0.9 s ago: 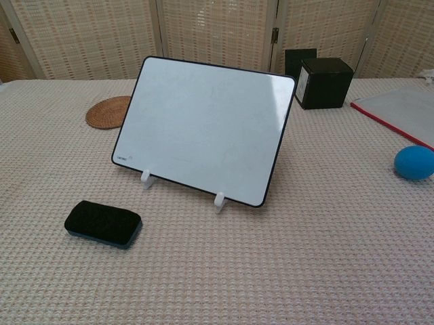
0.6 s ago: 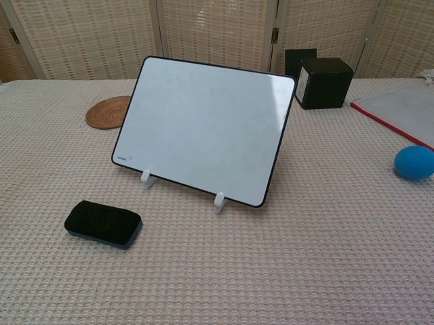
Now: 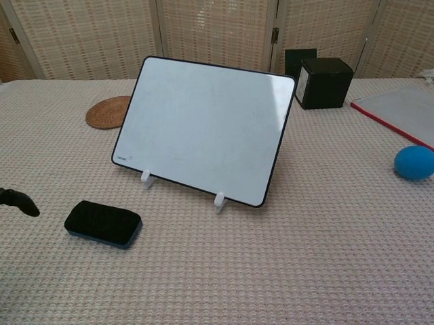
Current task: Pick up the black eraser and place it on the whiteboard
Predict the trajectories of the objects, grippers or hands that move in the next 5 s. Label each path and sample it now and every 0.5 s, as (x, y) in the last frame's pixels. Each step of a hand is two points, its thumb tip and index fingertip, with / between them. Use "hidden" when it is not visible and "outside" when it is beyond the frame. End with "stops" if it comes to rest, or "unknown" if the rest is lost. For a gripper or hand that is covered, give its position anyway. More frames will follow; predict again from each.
black eraser: (103, 224) (103, 224) (103, 224) (101, 227) (106, 220) (133, 151) (199, 131) (222, 133) (227, 129) stops
silver robot hand: (0, 272)/(37, 214) (40, 252)/(95, 196) (84, 240)/(127, 195) (87, 240)/(120, 206) (96, 233)/(121, 204) (126, 166)/(144, 131) (191, 145)/(208, 113) (215, 146)/(232, 118) (223, 144)/(244, 109) (197, 152)/(226, 93) (176, 158)/(210, 83)

